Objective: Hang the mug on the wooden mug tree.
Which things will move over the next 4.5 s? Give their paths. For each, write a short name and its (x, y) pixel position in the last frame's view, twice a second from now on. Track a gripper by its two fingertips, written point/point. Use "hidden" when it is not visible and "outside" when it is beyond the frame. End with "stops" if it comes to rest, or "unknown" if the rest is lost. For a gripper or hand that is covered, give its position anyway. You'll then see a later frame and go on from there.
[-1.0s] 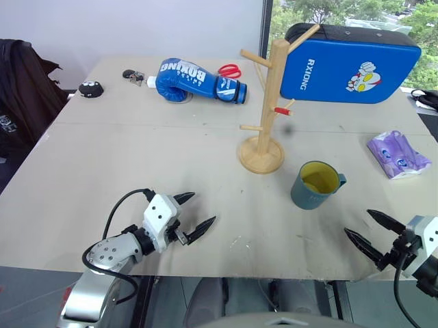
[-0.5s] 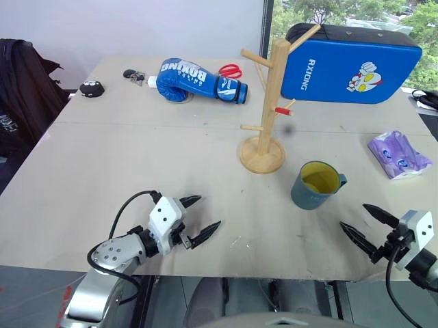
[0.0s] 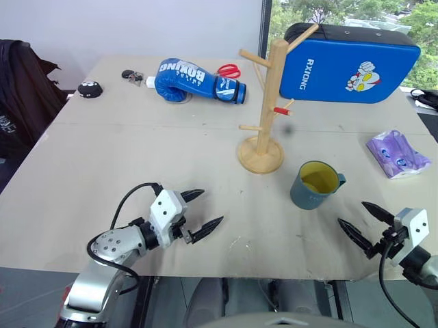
teal mug with yellow interior: (316, 185) (315, 184) (319, 183) (324, 182) (297, 149) (283, 139) (272, 138) (260, 137) (269, 140) (274, 141)
left gripper: (205, 191)/(224, 217) (229, 182)/(241, 221) (236, 174)/(248, 215) (229, 156)/(244, 195) (208, 142)/(230, 172) (204, 143)/(230, 173) (206, 144)/(231, 174) (209, 144)/(233, 176) (204, 163)/(228, 190) (199, 186)/(220, 208)
right gripper: (337, 218)/(361, 202) (321, 189)/(351, 178) (322, 183)/(331, 178) (331, 176)/(339, 170) (306, 133)/(311, 126) (290, 126)/(295, 117) (281, 128)/(290, 114) (272, 129)/(285, 110) (301, 157)/(321, 139) (329, 193)/(355, 179)

